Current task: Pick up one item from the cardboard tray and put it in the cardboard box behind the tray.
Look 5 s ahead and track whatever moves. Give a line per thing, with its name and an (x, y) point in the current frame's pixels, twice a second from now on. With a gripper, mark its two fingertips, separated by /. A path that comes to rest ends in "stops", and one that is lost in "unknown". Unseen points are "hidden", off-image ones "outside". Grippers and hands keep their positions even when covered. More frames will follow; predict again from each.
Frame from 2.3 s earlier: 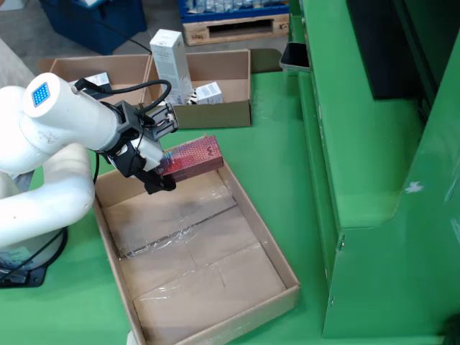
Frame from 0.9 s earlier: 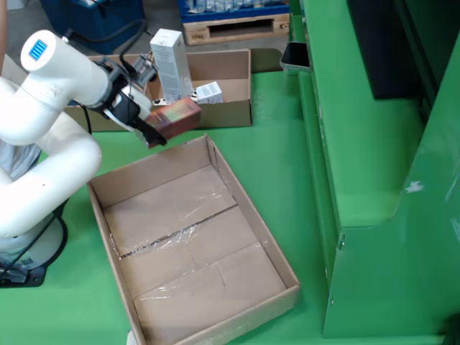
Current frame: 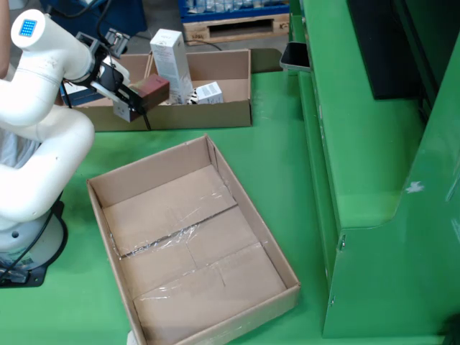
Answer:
red patterned carton: (142, 98) (119, 91) (106, 88) (99, 90) (96, 92) (94, 91) (100, 84) (114, 78) (120, 63) (125, 75) (125, 87)
robot's right gripper: (118, 100)/(136, 109) (96, 95)/(116, 101) (86, 94)/(106, 98) (75, 97)/(97, 98) (78, 98)/(99, 100) (77, 98)/(99, 99) (85, 92)/(107, 93) (100, 82)/(122, 83) (104, 63)/(127, 63) (110, 75)/(132, 77) (111, 94)/(132, 98)

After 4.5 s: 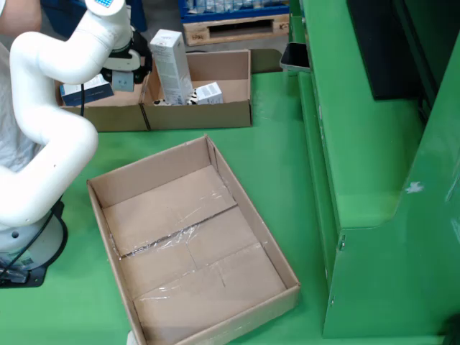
red patterned carton: (125, 75) (125, 87) (124, 92) (124, 92) (124, 92) (124, 92) (116, 94) stops
robot's right gripper: (110, 75)/(132, 77) (111, 94)/(132, 98) (110, 96)/(131, 101) (110, 96)/(131, 101) (109, 96)/(131, 101) (101, 92)/(140, 101) (94, 87)/(147, 99) stops

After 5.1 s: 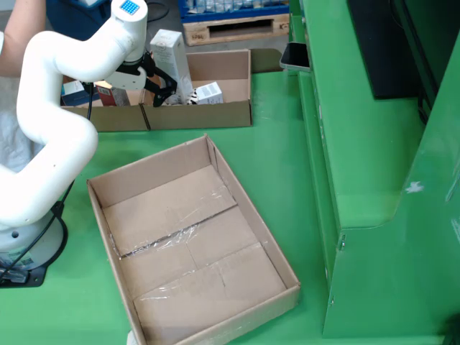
robot's right gripper: (95, 89)/(148, 101) (96, 88)/(150, 99) (94, 80)/(149, 89) (92, 60)/(148, 66) (97, 43)/(153, 48) (101, 19)/(156, 20) (101, 8)/(157, 8) (102, 7)/(158, 7) (101, 7)/(157, 7) (97, 20)/(155, 26) (95, 41)/(157, 51)

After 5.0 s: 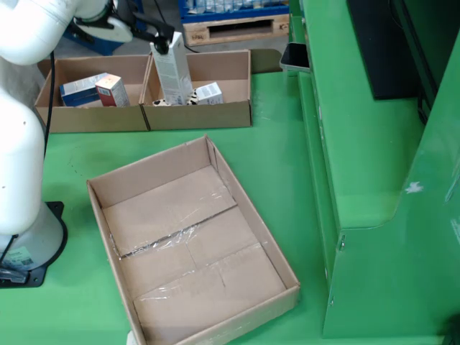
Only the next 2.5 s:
robot's right gripper: (95, 41)/(157, 51) (100, 77)/(163, 95) (101, 117)/(159, 150) (112, 127)/(153, 177) (110, 140)/(118, 210) (119, 132)/(112, 211)

